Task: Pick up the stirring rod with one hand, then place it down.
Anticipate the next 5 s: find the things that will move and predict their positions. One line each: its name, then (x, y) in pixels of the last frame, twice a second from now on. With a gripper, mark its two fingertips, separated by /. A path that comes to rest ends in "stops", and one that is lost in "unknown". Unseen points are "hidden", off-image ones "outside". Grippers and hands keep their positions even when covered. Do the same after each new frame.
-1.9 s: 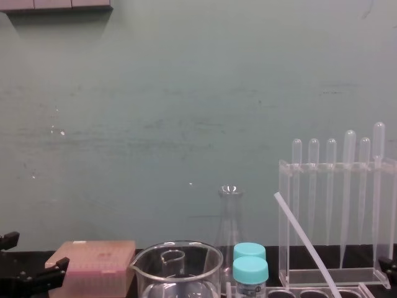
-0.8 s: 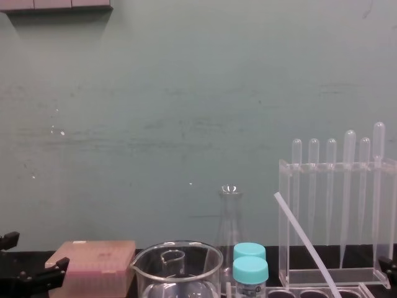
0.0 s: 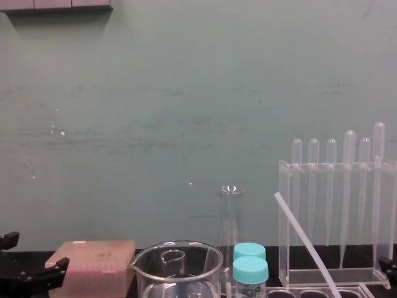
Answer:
white translucent stirring rod: (321, 268) (321, 268) (321, 268) (321, 268) (321, 268) (321, 268) (321, 268) (321, 268) (321, 268) (323, 199) (332, 159)
right black gripper: (381, 263)/(396, 250) (381, 263)/(396, 250) (385, 234)/(396, 219) (319, 211)/(346, 192) (266, 196)/(305, 175) (264, 218)/(303, 201) (262, 231)/(300, 216) (269, 227)/(293, 218) (281, 224)/(288, 222) (292, 151)/(299, 148) (310, 107)/(316, 104)

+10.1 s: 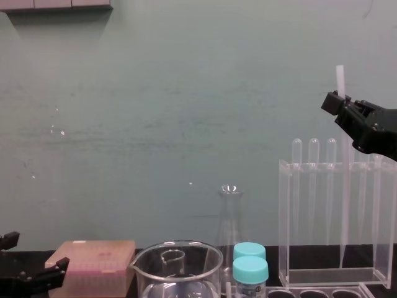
white translucent stirring rod: (344, 156) (344, 156) (339, 164) (344, 190) (341, 203) (332, 229) (330, 247) (327, 257) (322, 265) (321, 268) (321, 268)
right black gripper: (326, 102)/(333, 99) (326, 102)/(333, 99) (318, 109)/(326, 105) (319, 135)/(326, 131) (316, 150)/(323, 146) (306, 177)/(312, 173) (300, 196)/(307, 192) (295, 200)/(307, 192) (290, 201)/(308, 188) (286, 187)/(313, 170) (344, 171)/(380, 153)

